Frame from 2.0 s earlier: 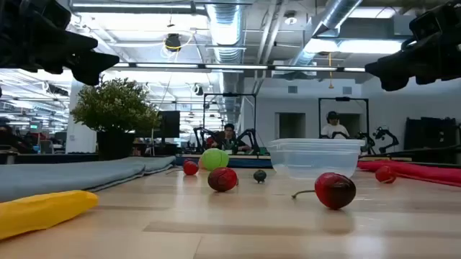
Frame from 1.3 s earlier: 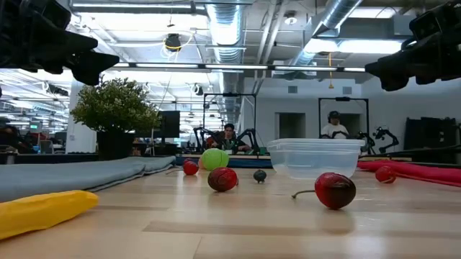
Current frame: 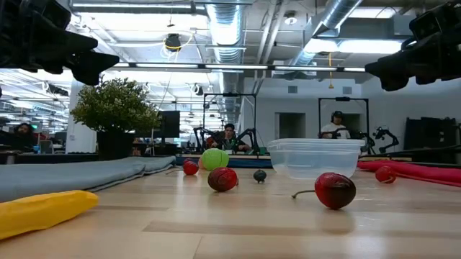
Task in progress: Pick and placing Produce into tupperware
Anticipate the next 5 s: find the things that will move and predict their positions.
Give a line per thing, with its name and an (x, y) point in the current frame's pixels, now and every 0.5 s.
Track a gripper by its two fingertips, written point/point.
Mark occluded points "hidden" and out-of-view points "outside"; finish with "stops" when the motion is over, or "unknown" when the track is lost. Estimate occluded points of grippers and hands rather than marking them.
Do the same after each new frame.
robot's left gripper: (118, 61)/(97, 47) (118, 60)/(97, 46) (119, 56)/(99, 44) (119, 48)/(100, 28) (123, 54)/(109, 32) (128, 35)/(116, 9) (161, 42)/(157, 18) (204, 56)/(205, 35) (223, 52)/(226, 20) (223, 42)/(224, 8) (222, 44)/(225, 12)
robot's right gripper: (379, 63)/(366, 69) (379, 63)/(366, 69) (378, 67)/(365, 65) (383, 36)/(369, 41) outside/(376, 15) (369, 2)/(355, 20) (376, 36)/(358, 51) (449, 99)/(419, 111) outside (458, 137)/(427, 139) (396, 147)/(375, 145)

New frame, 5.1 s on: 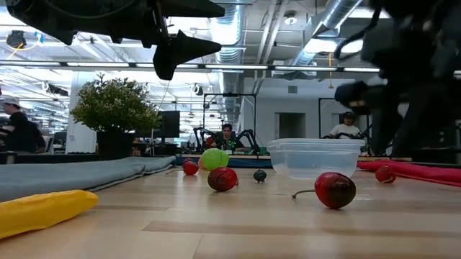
small red cherry with stem: (385, 175) (385, 175) hidden (378, 162) (341, 123) (312, 127) (301, 142) (296, 158) (293, 166) stops
robot's left gripper: (222, 45)/(225, 13) (222, 44)/(225, 13) (222, 44)/(225, 13) (222, 45)/(224, 14) (222, 45)/(224, 14) (221, 44)/(224, 12) (220, 40)/(222, 7) (220, 44)/(221, 12) (222, 25)/outside (232, 20)/outside (202, 102)/(215, 89)
robot's right gripper: (393, 158)/(374, 156) (394, 191)/(375, 185) (384, 189)/(381, 189) (370, 166)/(369, 166) (328, 121)/(328, 121) (290, 125)/(290, 125) (291, 135)/(290, 135) (290, 124)/(287, 126) outside outside (386, 27)/(378, 26)

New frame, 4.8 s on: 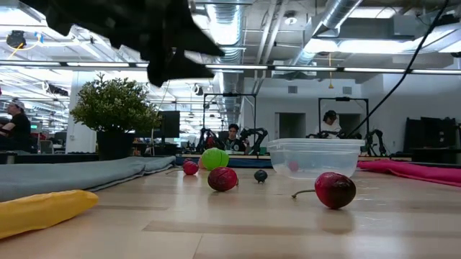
small red cherry with stem: (190, 168) (190, 168) (190, 168) (190, 168) (190, 168) (190, 168) (190, 168) (191, 168) (192, 168) (236, 127) (255, 81)
robot's left gripper: (216, 74)/(225, 56) (178, 134)/(192, 125) (168, 163)/(182, 158) (166, 160)/(181, 156) (165, 167)/(180, 164) (168, 165)/(182, 162) (171, 172)/(186, 170) (173, 175)/(184, 177) (178, 176)/(179, 177) (220, 141)/(220, 141) (266, 78)/(266, 78)
robot's right gripper: outside (369, 50)/(363, 49) (375, 49)/(368, 49) (388, 43)/(378, 44) (387, 39)/(378, 41) (387, 36)/(377, 39) (387, 36)/(378, 38) (391, 37)/(381, 39) (392, 37)/(382, 40) (392, 37)/(382, 40) (408, 18)/(398, 20)

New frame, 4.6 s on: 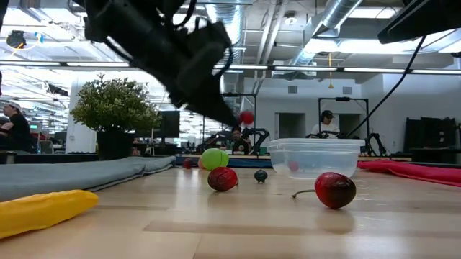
small red cherry with stem: (246, 117) (257, 72) (267, 26) (271, 1) (273, 23) (271, 54) (267, 67) (283, 23) (297, 60) (306, 115) (313, 151)
robot's left gripper: (238, 127)/(238, 127) (268, 63)/(268, 63) (268, 28)/(268, 28) (266, 13)/(266, 13) (270, 30)/(270, 30) (264, 71)/(264, 71) (263, 73)/(263, 73) (288, 12)/(288, 12) (294, 70)/(294, 70) (298, 135)/(298, 135) (301, 131)/(306, 127)
robot's right gripper: (392, 37)/(381, 40) outside outside outside outside outside/(425, 7) (432, 6)/(417, 12) (427, 15)/(414, 21) stops

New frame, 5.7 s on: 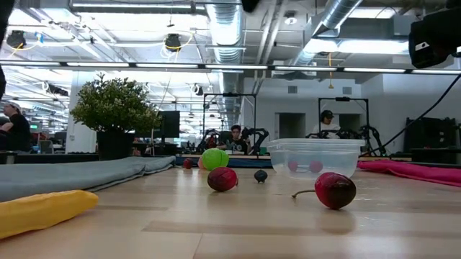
robot's right gripper: (429, 19)/(415, 26) (434, 16)/(419, 24) (435, 27)/(419, 34) outside/(435, 39) outside outside outside outside outside (456, 49)/outside outside

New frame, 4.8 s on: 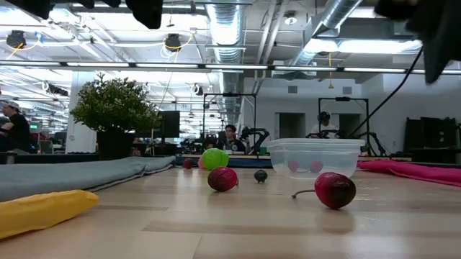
robot's right gripper: (435, 85)/outside outside outside outside outside outside outside outside outside outside outside

